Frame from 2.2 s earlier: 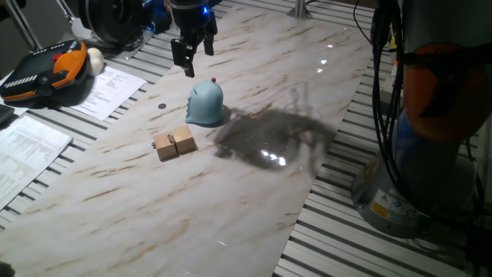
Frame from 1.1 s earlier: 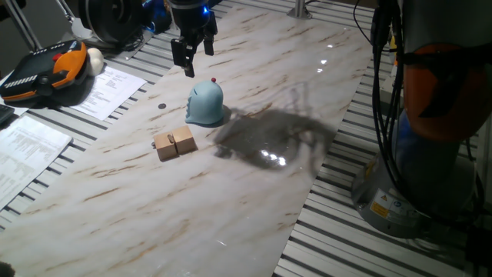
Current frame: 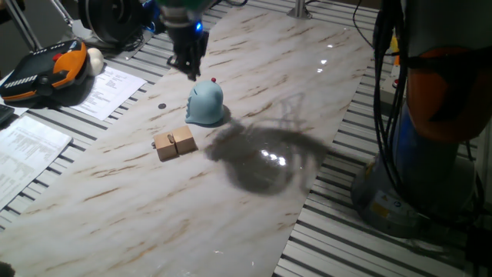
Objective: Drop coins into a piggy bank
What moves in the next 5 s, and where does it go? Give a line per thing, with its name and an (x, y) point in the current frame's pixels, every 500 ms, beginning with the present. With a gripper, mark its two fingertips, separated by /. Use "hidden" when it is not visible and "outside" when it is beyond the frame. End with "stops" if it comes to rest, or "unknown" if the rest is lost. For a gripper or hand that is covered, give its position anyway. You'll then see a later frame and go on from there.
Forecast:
gripper: (192, 77)/(197, 71) (184, 97)/(184, 97) (183, 84)/(183, 84) (185, 96)/(185, 96) (179, 107)/(179, 107) (179, 113)/(179, 113) (179, 118)/(179, 118) (179, 119)/(179, 119) (180, 118)/(180, 118) (179, 119)/(179, 119) (176, 120)/(176, 120)

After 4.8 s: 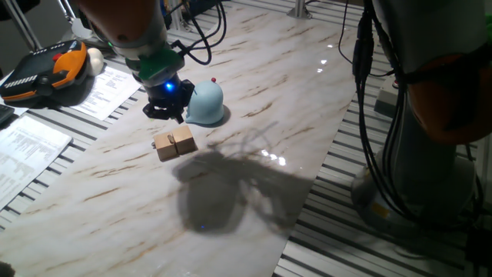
gripper: (177, 119)/(177, 119) (174, 121)/(174, 121) (168, 127)/(168, 127) (163, 132)/(163, 132) (163, 135)/(163, 135) (163, 137)/(163, 137) (162, 138)/(164, 136) (161, 138)/(164, 135) (159, 139)/(168, 132) stops

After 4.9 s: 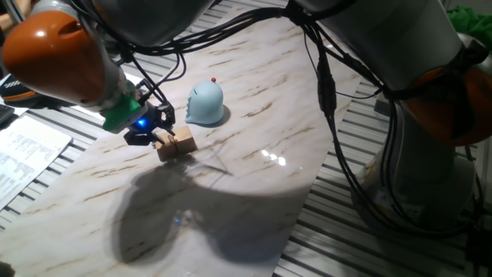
silver coin: (171, 138) (171, 138) (171, 138) (171, 138) (171, 138) (171, 139) (172, 139) (173, 140) (175, 142) (181, 154) (184, 159)
gripper: (160, 139)/(169, 132) (161, 138)/(170, 131) (162, 138)/(170, 131) (162, 138)/(171, 131) (163, 139)/(171, 132) (164, 138)/(172, 132) (167, 136)/(170, 134) (169, 134)/(169, 134) (168, 132)/(168, 132) (163, 132)/(163, 132) (156, 134)/(156, 134)

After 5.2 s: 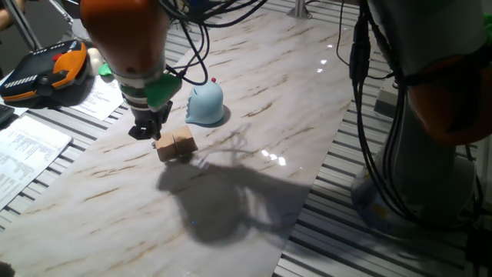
gripper: (154, 135)/(154, 135) (151, 138)/(151, 138) (151, 138)/(151, 138) (151, 138)/(151, 138) (151, 138)/(151, 138) (151, 139)/(151, 139) (139, 134)/(139, 134) (134, 136)/(134, 136) (133, 140)/(133, 140) stops

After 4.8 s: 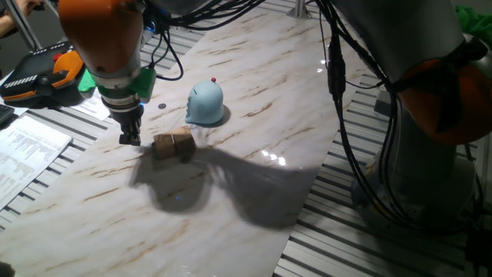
gripper: (133, 143)/(133, 143) (137, 143)/(137, 141) (134, 147)/(137, 138) (136, 145)/(138, 136) (139, 144)/(141, 135) (141, 144)/(143, 136) (143, 146)/(145, 137) stops

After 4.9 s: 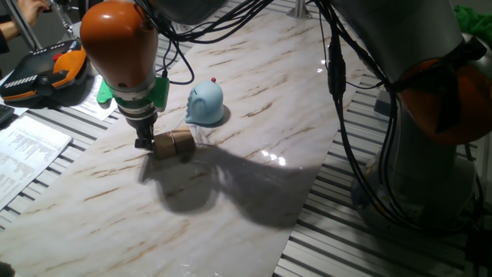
silver coin: (154, 145) (154, 145) (153, 144) (151, 140) (145, 127) (150, 117) (154, 114) (157, 112) (160, 112) stops
gripper: (146, 147)/(148, 138) (146, 147)/(148, 138) (147, 143)/(147, 142) (142, 137)/(142, 137) (134, 123)/(134, 123) (139, 114)/(139, 114) (145, 109)/(145, 109) (149, 107)/(149, 107) (152, 105)/(153, 104) (152, 105)/(153, 105) (156, 105)/(157, 105)

